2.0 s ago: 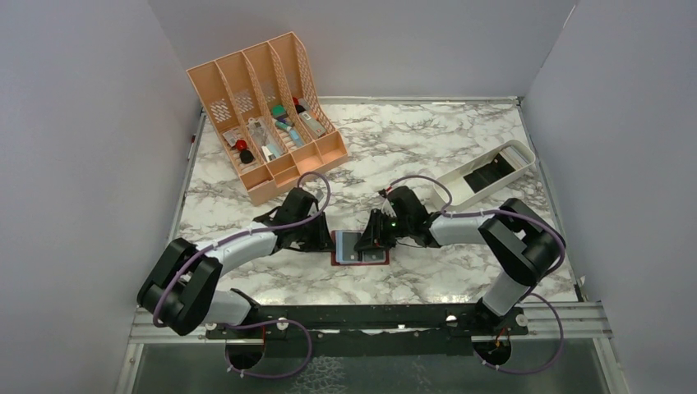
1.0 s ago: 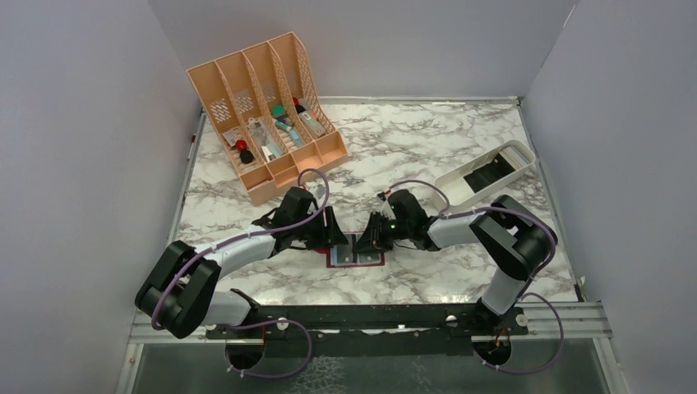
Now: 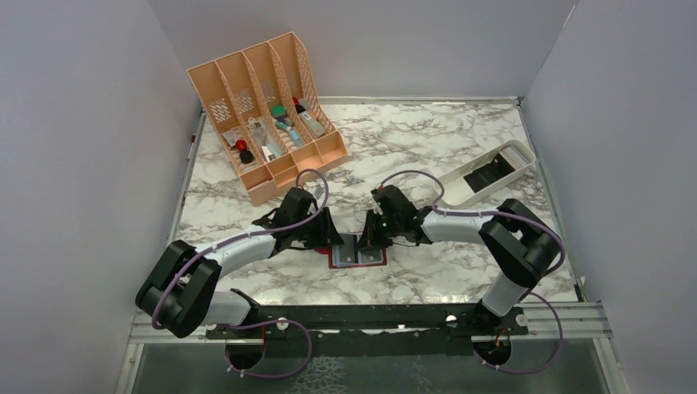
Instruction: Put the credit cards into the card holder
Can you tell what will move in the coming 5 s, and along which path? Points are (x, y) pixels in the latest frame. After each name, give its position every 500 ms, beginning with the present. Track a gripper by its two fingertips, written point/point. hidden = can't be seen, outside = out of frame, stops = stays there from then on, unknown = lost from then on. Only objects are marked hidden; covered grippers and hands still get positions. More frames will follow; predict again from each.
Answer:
robot's left gripper: (334, 243)/(343, 241) (339, 243)/(348, 241) (345, 242)/(353, 240) (359, 239)/(367, 238) (364, 232)/(374, 232) (349, 216)/(363, 218) (336, 209)/(351, 214) (334, 210)/(349, 215) (331, 209)/(348, 216) (324, 207)/(342, 212) (323, 208)/(341, 212)
robot's right gripper: (358, 248)/(358, 248) (355, 248)/(355, 248) (359, 245)/(360, 245) (391, 205)/(401, 206) (439, 159)/(459, 160) (448, 180)/(466, 180) (431, 191)/(445, 193) (441, 163)/(460, 164) (476, 161)/(497, 156) (488, 169)/(506, 161) (496, 162)/(506, 157)

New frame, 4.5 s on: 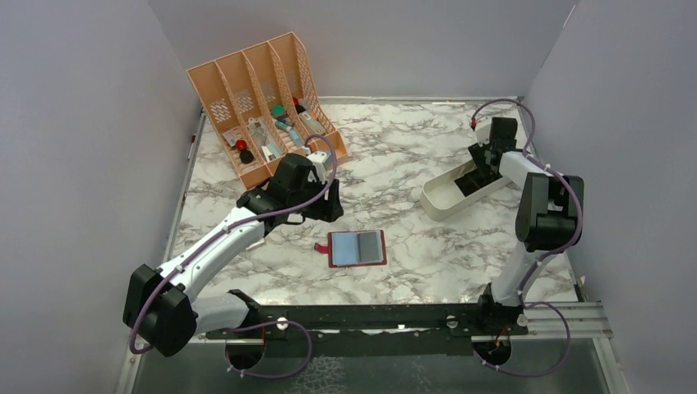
black credit card: hidden hidden hidden hidden hidden hidden hidden hidden hidden (450, 170) (427, 191)
robot's left gripper: (324, 207)/(343, 212) (323, 208)/(341, 212) (323, 208)/(341, 212) (323, 208)/(341, 212) (323, 207)/(341, 212) (323, 207)/(341, 212) (322, 208)/(341, 212) (322, 208)/(340, 212) (321, 207)/(340, 211) (321, 208)/(340, 212) (329, 231)/(339, 230)
robot's right gripper: (488, 169)/(506, 160) (496, 162)/(506, 157) (499, 160)/(506, 156) (501, 155)/(508, 152) (494, 158)/(511, 150) (497, 161)/(507, 156) (501, 158)/(506, 156) (501, 158)/(501, 158) (486, 144)/(486, 144) (464, 145)/(464, 145) (419, 185)/(419, 185)

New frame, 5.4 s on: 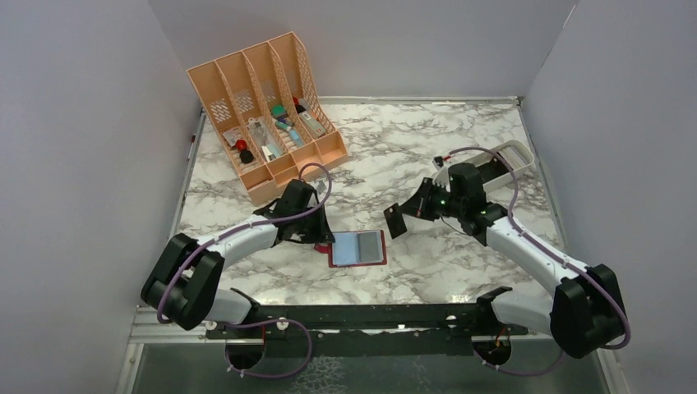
black credit card: (395, 221) (372, 244) (369, 243) (366, 244) (364, 245) (362, 248) (361, 249) (365, 249) (365, 253) stops
robot's left gripper: (334, 239)/(334, 239) (333, 245)/(333, 245) (334, 245)/(334, 245) (334, 245)/(334, 245) (334, 245)/(334, 245) (335, 246)/(335, 246) (337, 249)/(337, 249) (338, 251)/(338, 251) (340, 254)/(340, 254) stops
robot's right gripper: (398, 210)/(398, 210) (376, 232)/(376, 232) (373, 232)/(373, 232) (371, 234)/(371, 234) (366, 235)/(366, 235) (364, 237)/(364, 237) (364, 240)/(364, 240) (367, 235)/(367, 235) (371, 240)/(371, 240) (371, 240)/(371, 240) (364, 242)/(371, 242)

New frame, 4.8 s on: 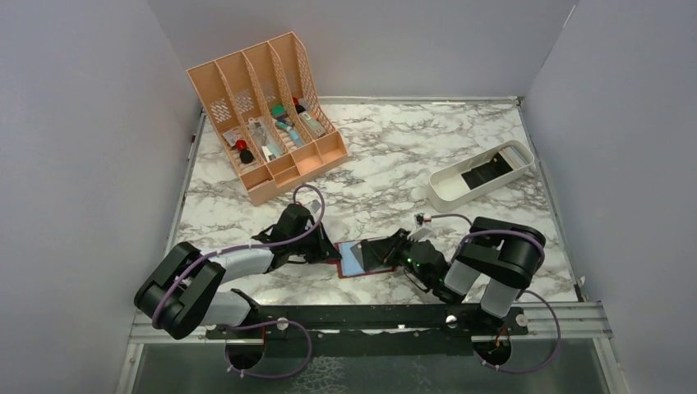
robot's left gripper: (341, 256)/(341, 256) (339, 259)/(339, 259) (339, 260)/(339, 260) (338, 259)/(339, 259) (352, 246)/(352, 246) (353, 257)/(353, 257) (353, 256)/(353, 256) (346, 256)/(350, 255) (340, 260)/(340, 260) stops
robot's right gripper: (368, 242)/(371, 242) (357, 240)/(367, 237) (356, 256)/(367, 250) (359, 258)/(369, 251) (363, 259)/(373, 253) (365, 258)/(376, 253) (370, 258)/(373, 258) (372, 257)/(372, 257) (372, 253)/(372, 253) stops

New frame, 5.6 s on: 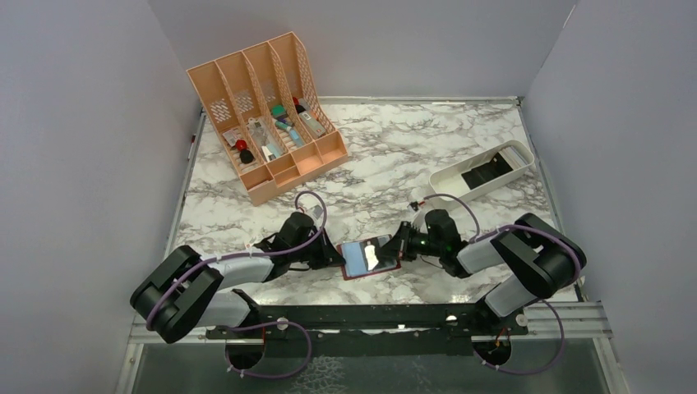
robot's left gripper: (345, 261)/(345, 261) (348, 260)/(348, 260) (348, 260)/(350, 260) (350, 259)/(356, 257) (352, 254)/(358, 253) (353, 252)/(359, 250) (349, 250)/(358, 247) (348, 251)/(359, 249) (348, 252)/(358, 250) (347, 253)/(358, 250) (353, 251)/(364, 248)
robot's right gripper: (377, 251)/(377, 251) (373, 253)/(374, 254) (371, 248)/(380, 249) (369, 252)/(375, 253) stops

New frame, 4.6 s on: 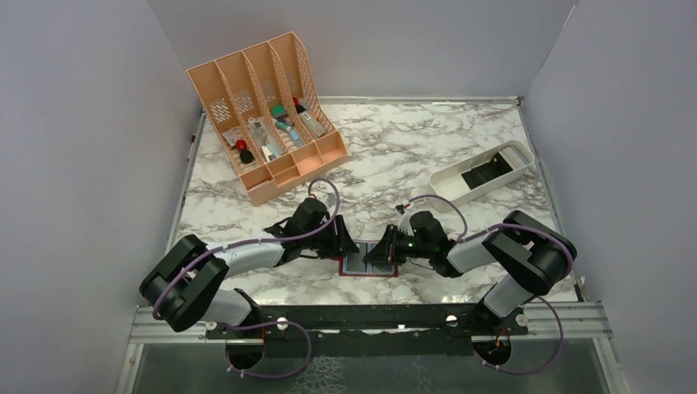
black credit card: (363, 258) (368, 257) (378, 255) stops
robot's left gripper: (347, 252)/(358, 250) (355, 250)/(365, 247) (362, 249)/(373, 245) (369, 244)/(380, 242) (369, 246)/(381, 245) (356, 248)/(368, 247) (339, 219)/(368, 225) (323, 209)/(353, 220) stops
robot's right gripper: (365, 258)/(367, 258) (366, 250)/(371, 251) (390, 219)/(404, 220) (401, 198)/(416, 199) (398, 214)/(410, 215) (414, 170)/(432, 169) (469, 158)/(491, 153) (497, 160)/(518, 154) (498, 163)/(516, 155) (506, 155)/(516, 151) (509, 153)/(511, 153)

